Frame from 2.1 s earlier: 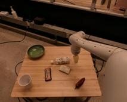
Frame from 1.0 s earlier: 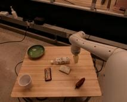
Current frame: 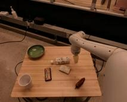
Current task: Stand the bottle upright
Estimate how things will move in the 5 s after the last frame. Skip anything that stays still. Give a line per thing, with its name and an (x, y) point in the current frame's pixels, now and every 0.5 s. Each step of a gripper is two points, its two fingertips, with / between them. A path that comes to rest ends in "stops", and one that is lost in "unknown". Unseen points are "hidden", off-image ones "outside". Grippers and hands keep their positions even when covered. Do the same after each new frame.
robot's right gripper: (76, 63)/(73, 52) (76, 62)/(72, 51) (69, 60)/(63, 50) (67, 63)/(63, 54) (64, 62)/(61, 53) (65, 63)/(61, 54) (65, 63)/(61, 54) (64, 64)/(60, 56) (65, 65)/(61, 57) (64, 65)/(60, 57) (63, 65)/(59, 57)

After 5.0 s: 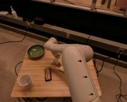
clear plastic bottle with white label: (61, 61) (61, 61) (62, 61) (62, 61) (64, 60) (70, 59) (72, 58) (69, 59) (68, 60) (69, 59) (70, 57)
robot's right gripper: (63, 65)/(59, 57) (62, 64)/(58, 57) (61, 63)/(59, 58) (62, 63)/(61, 58) (65, 63)/(63, 58) (71, 62)/(69, 56) (74, 61)/(72, 55) (71, 63)/(69, 56) (70, 64)/(67, 58) (70, 64)/(68, 57) (71, 62)/(70, 55)

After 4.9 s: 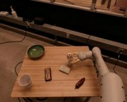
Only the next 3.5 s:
clear plastic bottle with white label: (70, 58) (71, 54) (69, 55) (68, 56) (67, 56) (67, 56) stops
robot's right gripper: (71, 63)/(69, 56) (71, 57)/(71, 51) (69, 59)/(69, 53) (68, 60)/(68, 54) (68, 61)/(67, 53) (69, 62)/(68, 52) (69, 63)/(68, 52) (72, 63)/(69, 53)

